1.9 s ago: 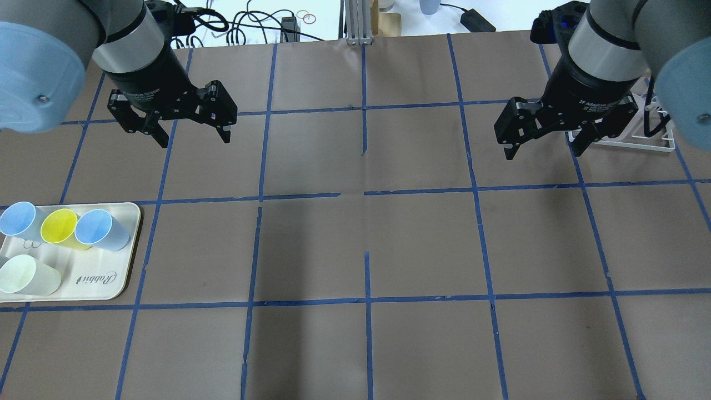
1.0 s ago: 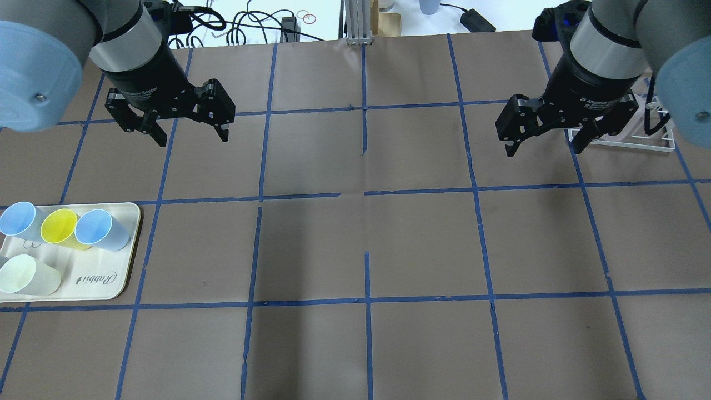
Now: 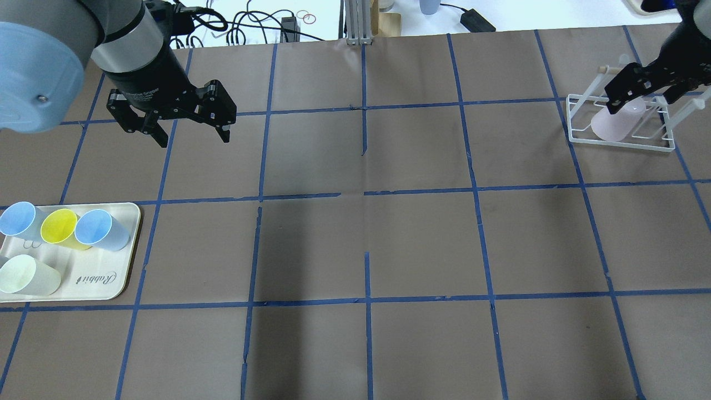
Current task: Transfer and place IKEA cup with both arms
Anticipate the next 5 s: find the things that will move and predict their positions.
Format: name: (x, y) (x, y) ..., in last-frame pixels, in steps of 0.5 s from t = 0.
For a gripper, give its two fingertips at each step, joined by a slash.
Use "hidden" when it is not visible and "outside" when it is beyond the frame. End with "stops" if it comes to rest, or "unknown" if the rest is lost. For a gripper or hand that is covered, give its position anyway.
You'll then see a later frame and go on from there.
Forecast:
pale pink cup: (618, 119) (618, 119) (618, 119) (618, 119) (618, 119) (616, 119) (616, 119) (617, 122) (626, 111) (644, 90) (616, 84)
robot's right gripper: (613, 107)/(666, 98) (627, 101)/(675, 87) (617, 105)/(661, 91) (610, 108)/(652, 94) (604, 114)/(645, 102) (605, 115)/(640, 105) (609, 114)/(638, 104) (609, 118)/(638, 108) (617, 112)/(644, 99) (636, 84)/(665, 67) (658, 74)/(690, 54)

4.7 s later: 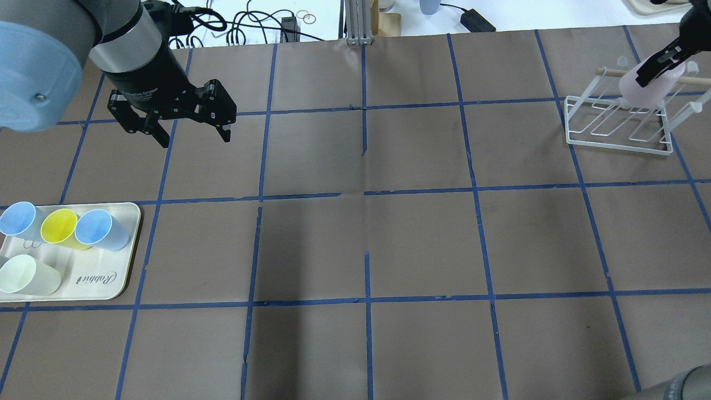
pale pink cup: (651, 82) (596, 85) (541, 88) (487, 84) (435, 58) (390, 47) (366, 61) (353, 66) (353, 66) (353, 69) (347, 82)
robot's left gripper: (169, 143)/(225, 137) (175, 142)/(227, 129) (180, 148)/(221, 124) (206, 159)/(230, 124) (249, 126)/(252, 80) (287, 73)/(274, 16) (313, 63)/(297, 1) (338, 76)/(327, 12) (344, 67)/(338, 24) (346, 47)/(345, 44) (345, 47)/(345, 44)
robot's right gripper: (644, 79)/(674, 61) (662, 75)/(695, 54) (586, 83)/(614, 70) (469, 68)/(493, 79) (418, 11)/(431, 52) (391, 24)/(397, 73) (369, 38)/(377, 87) (360, 40)/(368, 89) (359, 39)/(368, 89) (360, 39)/(368, 89) (379, 21)/(388, 90)

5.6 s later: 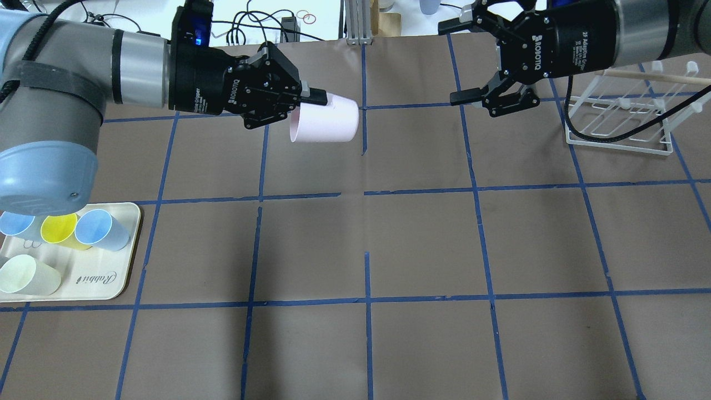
pale pink cup: (324, 119) (219, 171) (123, 224) (77, 265) (68, 281) (75, 280) (80, 278) (80, 273) (86, 271) (91, 269) (92, 268)
robot's left gripper: (328, 96)/(329, 94) (248, 161)/(249, 160) (139, 216)/(141, 215) (90, 261)/(92, 261) (87, 278)/(89, 278) (98, 279)/(100, 279) (95, 272)/(97, 272) (95, 268)/(97, 268) (102, 265)/(104, 265) (97, 264)/(108, 262) (69, 256)/(113, 252)
robot's right gripper: (437, 34)/(448, 97) (461, 103)/(497, 142) (493, 147)/(550, 162) (510, 160)/(574, 165) (507, 158)/(570, 164) (506, 151)/(567, 156) stops

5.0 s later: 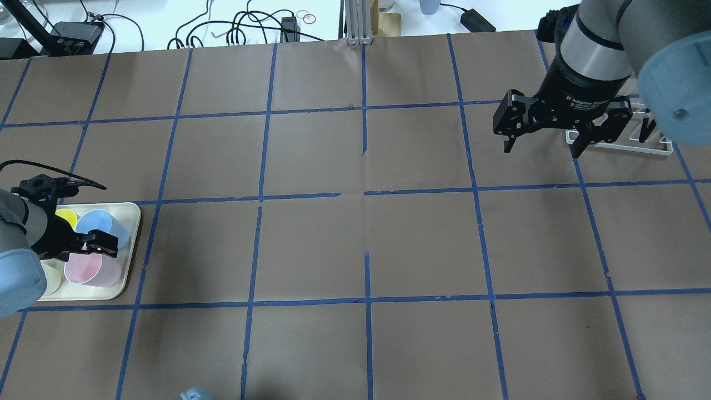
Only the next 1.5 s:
robot's left gripper: (70, 258)/(114, 253) (66, 228)/(114, 226) (112, 189)/(167, 183) (163, 170)/(220, 166)

